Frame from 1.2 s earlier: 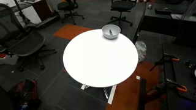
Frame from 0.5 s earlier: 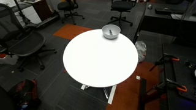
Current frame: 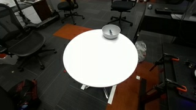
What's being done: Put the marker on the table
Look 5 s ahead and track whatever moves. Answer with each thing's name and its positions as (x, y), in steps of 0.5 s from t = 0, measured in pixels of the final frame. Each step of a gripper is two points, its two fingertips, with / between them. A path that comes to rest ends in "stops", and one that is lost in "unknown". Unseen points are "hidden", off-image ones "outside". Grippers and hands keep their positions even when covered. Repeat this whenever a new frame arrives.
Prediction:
gripper: outside outside (133, 1)/(123, 1) (127, 9)/(117, 10) (124, 15)/(114, 16) (121, 20)/(111, 20) (119, 24)/(109, 24) (118, 27)/(109, 27) (117, 29)/(108, 30) (116, 30)/(107, 31) (116, 32)/(107, 33)

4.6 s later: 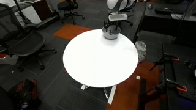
green marker: (111, 33) (111, 33) (111, 33) (111, 33) (111, 31) (113, 27) (116, 29) (120, 34) (124, 40) (123, 44) (122, 49)
gripper: (116, 30)/(107, 32) (116, 32)/(107, 33) (113, 33)/(109, 34) (112, 33)/(110, 33) (110, 28)/(109, 29) (112, 23)/(110, 24) (116, 26)/(115, 26) (121, 33)/(120, 34) (121, 38)/(120, 39) (120, 43)/(119, 44) (120, 46)/(119, 47)

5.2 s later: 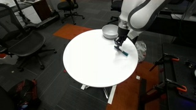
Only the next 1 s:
gripper: (120, 46)/(118, 47) (122, 43)/(115, 47) (121, 36)/(113, 40)

